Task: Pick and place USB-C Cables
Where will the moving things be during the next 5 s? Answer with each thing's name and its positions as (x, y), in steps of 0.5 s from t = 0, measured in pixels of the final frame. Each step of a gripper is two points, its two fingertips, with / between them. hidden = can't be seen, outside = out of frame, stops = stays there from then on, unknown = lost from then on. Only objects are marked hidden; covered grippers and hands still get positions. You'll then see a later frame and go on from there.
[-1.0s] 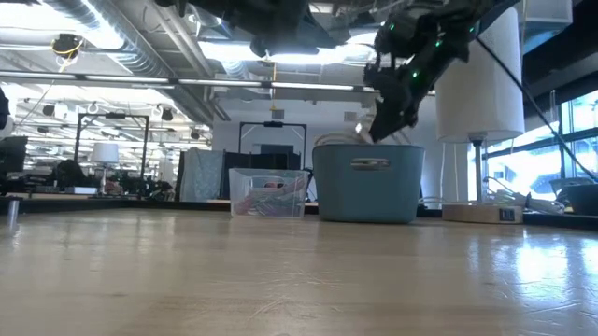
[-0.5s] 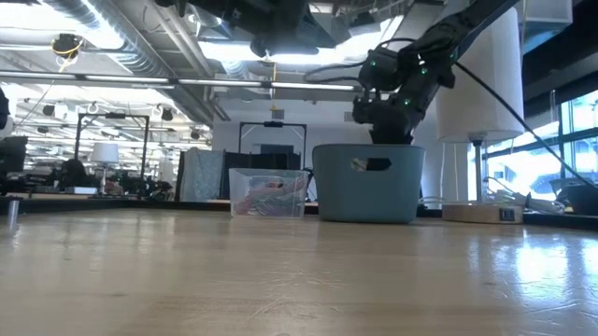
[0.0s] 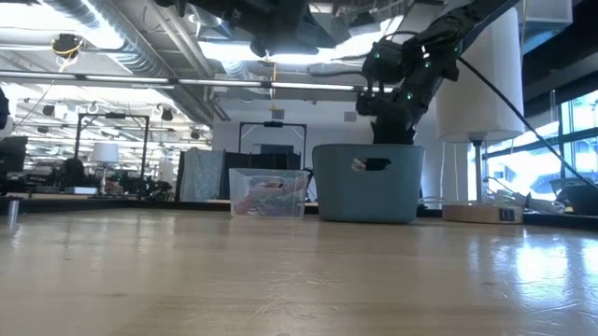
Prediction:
robot's left gripper: (319, 52)/(333, 45) (319, 52)/(333, 45) (319, 52)/(333, 44) outside outside (201, 67)/(195, 46) (177, 71)/(171, 52) (171, 108)/(167, 95) (163, 130)/(157, 121) (165, 129)/(161, 119) (169, 124)/(171, 112)
robot's right gripper: (367, 171)/(371, 175) (370, 78)/(372, 87) outside outside outside outside/(435, 8) (499, 29)/(483, 43) (496, 85)/(480, 95) (495, 87)/(480, 96) (485, 80)/(473, 90) (465, 79)/(460, 88)

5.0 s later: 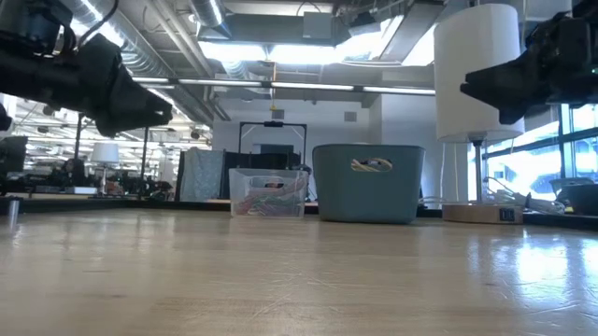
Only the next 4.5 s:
robot's left gripper: (169, 123)/(171, 111) (165, 101)/(170, 86) (165, 102)/(170, 86) (167, 87)/(152, 79) (167, 91)/(155, 76) stops

